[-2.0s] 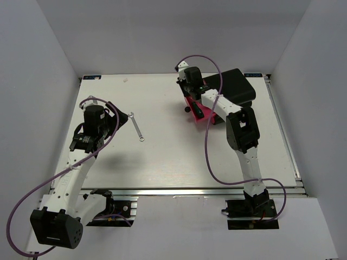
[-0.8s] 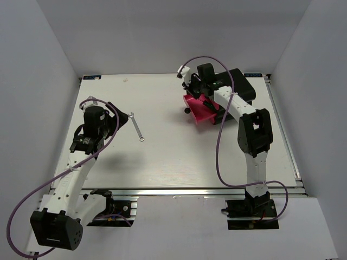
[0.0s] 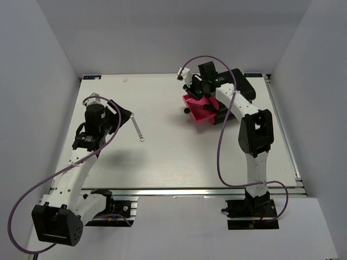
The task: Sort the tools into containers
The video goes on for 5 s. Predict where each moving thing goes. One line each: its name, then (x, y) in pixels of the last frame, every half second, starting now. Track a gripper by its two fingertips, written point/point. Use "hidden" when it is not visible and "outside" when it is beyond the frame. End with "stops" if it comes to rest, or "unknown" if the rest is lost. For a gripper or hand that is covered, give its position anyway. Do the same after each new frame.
pink middle drawer: (200, 107) (200, 107) (202, 106) (206, 105) (210, 104) stops
robot's left gripper: (120, 121)/(130, 112) (165, 114)/(167, 112) (184, 112)/(188, 108) (192, 107)/(196, 103) (201, 108)/(205, 104) (204, 105)/(205, 105) (201, 107)/(201, 107) (196, 102)/(196, 102) (202, 100)/(202, 99) (203, 100)/(204, 98) (184, 96)/(186, 94)
robot's right gripper: (189, 96)/(190, 95) (220, 64)/(220, 64) (262, 84)/(264, 85) (248, 95)/(250, 95) stops

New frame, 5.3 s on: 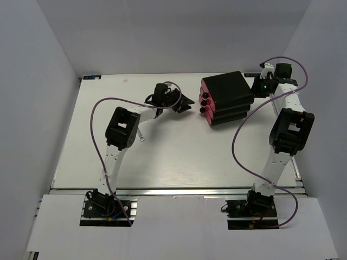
silver wrench: (136, 127) hidden hidden (136, 127) (136, 127) (136, 127) (136, 127) (136, 127) (136, 127) (137, 127) (149, 132)
pink bottom drawer: (209, 112) (209, 112) (207, 112) (198, 114) stops
robot's left gripper: (191, 107)/(194, 102) (200, 114)/(204, 109) (202, 112)/(204, 108) (183, 116)/(186, 112) (170, 116)/(179, 107) (148, 99)/(148, 99) (115, 125)/(126, 117) (105, 144)/(117, 135) (103, 152)/(115, 142) (101, 152)/(114, 142) (104, 144)/(118, 134)
robot's right gripper: (247, 95)/(249, 95) (247, 95)/(249, 95) (247, 95)/(249, 95) (247, 97)/(249, 97) (247, 96)/(259, 96) (258, 67)/(264, 65) (148, 125)/(151, 120) (138, 137)/(145, 130) (134, 129)/(141, 124) (136, 128)/(139, 126) (153, 134)/(154, 133)

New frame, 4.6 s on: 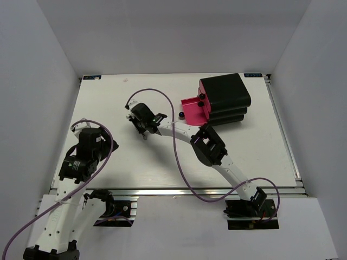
silver wrench: (137, 127) (150, 132) (157, 136) (158, 137) (161, 140) (165, 144) (165, 144) (165, 143) (165, 141) stops
robot's left gripper: (101, 151)/(115, 141) (105, 142)/(119, 132) (109, 137)/(123, 129) (109, 136)/(123, 128) stops
robot's right gripper: (138, 128)/(140, 127) (156, 136)/(158, 134) (159, 138)/(161, 133) (157, 136)/(157, 136) (162, 135)/(162, 135) (168, 128)/(168, 127) (164, 152)/(166, 142) (165, 144)/(166, 137) (168, 142)/(168, 142) (168, 142)/(169, 141) (168, 140)/(168, 139)

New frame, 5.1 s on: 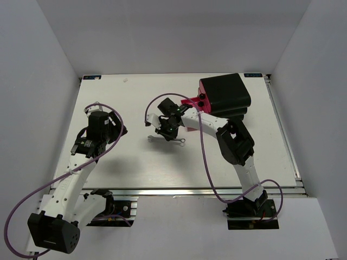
silver wrench: (166, 139) (170, 126) (173, 121) (172, 124) (168, 127) (168, 127) (168, 127) (167, 129) (165, 131) (167, 126) (174, 117)
robot's left gripper: (111, 135)/(125, 127) (111, 134)/(125, 126) (112, 134)/(126, 126) (113, 133)/(127, 125) (140, 132)/(149, 125) (164, 127)/(173, 122) (163, 128)/(170, 124) (163, 129)/(166, 128) (162, 130)/(165, 129) (164, 127)/(167, 126) (171, 113)/(174, 112)
robot's right gripper: (168, 139)/(168, 138) (170, 127)/(170, 126) (183, 112)/(183, 111) (186, 105)/(186, 105) (180, 104)/(186, 93) (191, 94)/(201, 84) (201, 96)/(212, 87) (207, 96)/(219, 87) stops

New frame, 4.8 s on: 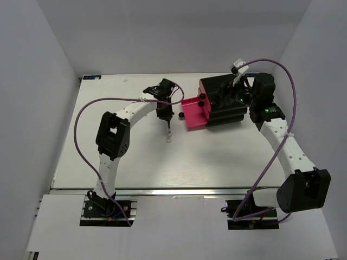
silver wrench: (169, 122) (180, 110) (188, 108) (191, 106) (189, 104) (192, 107) (194, 110) stops
robot's left gripper: (167, 119)/(170, 119) (181, 105)/(183, 105) (188, 105)/(191, 105) (189, 101)/(192, 100) (185, 100)/(187, 98) (190, 106)/(192, 104) (190, 108)/(192, 106) (195, 111)/(198, 108) (189, 108)/(196, 102) (173, 94)/(173, 94) (172, 117)/(175, 116)
robot's right gripper: (208, 94)/(220, 85) (208, 94)/(220, 85) (208, 94)/(220, 85) (208, 96)/(220, 86) (209, 98)/(220, 89) (210, 99)/(222, 89) (211, 100)/(222, 91) (211, 101)/(223, 92) (210, 101)/(222, 92) (210, 105)/(219, 96) (227, 90)/(229, 90)

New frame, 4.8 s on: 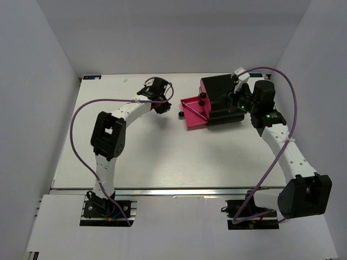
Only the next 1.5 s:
pink bottom drawer: (195, 113) (199, 113) (202, 113) (206, 113)
robot's left gripper: (166, 111)/(168, 109) (177, 118)/(180, 117) (185, 115)/(187, 113) (197, 110)/(199, 108)
robot's right gripper: (219, 97)/(219, 97) (237, 82)/(252, 82) (237, 81)/(242, 81) (239, 82)/(241, 82)

